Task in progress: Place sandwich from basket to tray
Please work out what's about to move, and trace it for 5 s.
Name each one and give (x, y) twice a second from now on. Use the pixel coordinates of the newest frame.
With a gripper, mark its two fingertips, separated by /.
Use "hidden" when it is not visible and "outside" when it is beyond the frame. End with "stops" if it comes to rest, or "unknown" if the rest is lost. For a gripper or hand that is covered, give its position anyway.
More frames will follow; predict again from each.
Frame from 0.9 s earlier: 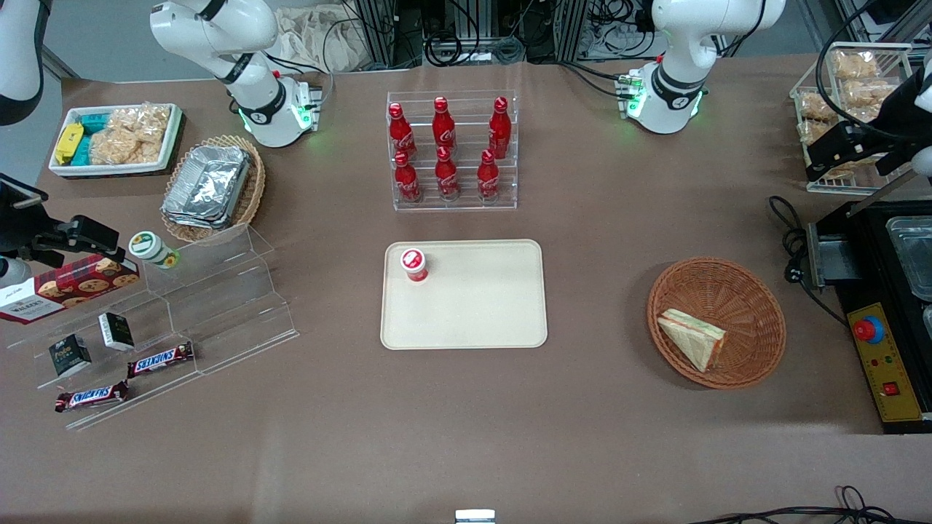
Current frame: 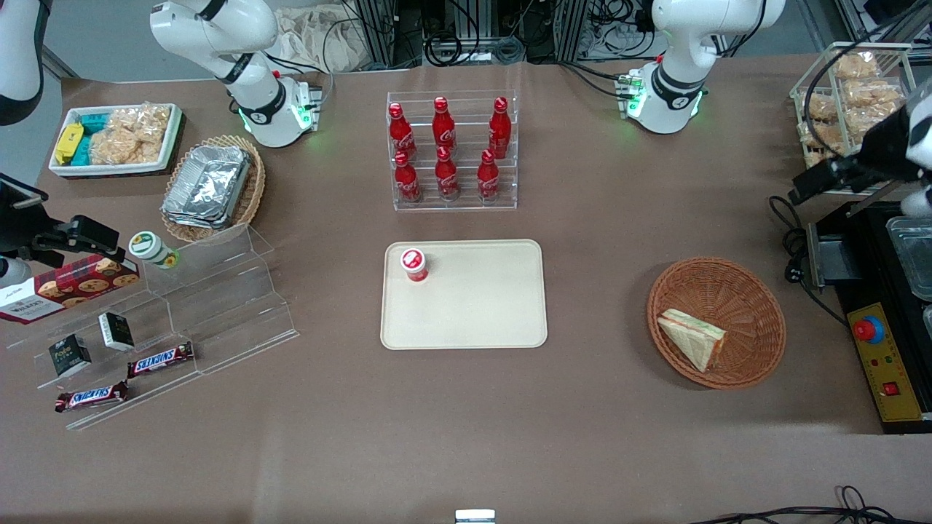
triangular sandwich: (692, 338) (692, 338) (692, 338) (692, 338) (688, 338) (708, 323) (713, 262) (702, 178) (596, 168) (531, 232) hidden
gripper: (797, 209)/(851, 198) (750, 309)/(790, 290) (716, 358)/(746, 335) (704, 365)/(732, 343) (704, 361)/(719, 348) (716, 354)/(725, 348) (762, 285)/(773, 280) (726, 184)/(739, 180) (587, 146)/(599, 143) (526, 246)/(536, 243) (512, 292)/(520, 290)

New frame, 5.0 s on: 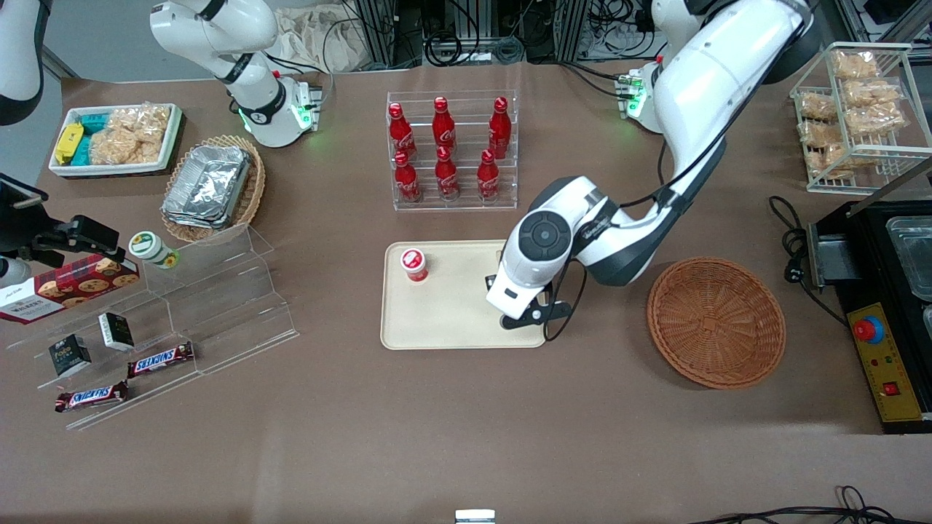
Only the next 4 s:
gripper: (512, 292)/(520, 291) (511, 306)/(523, 303) (503, 323)/(542, 306) (587, 315)/(629, 286) (689, 307)/(736, 282) (738, 293)/(791, 274) (779, 274)/(838, 262) (803, 238)/(864, 231) (801, 225)/(859, 218)

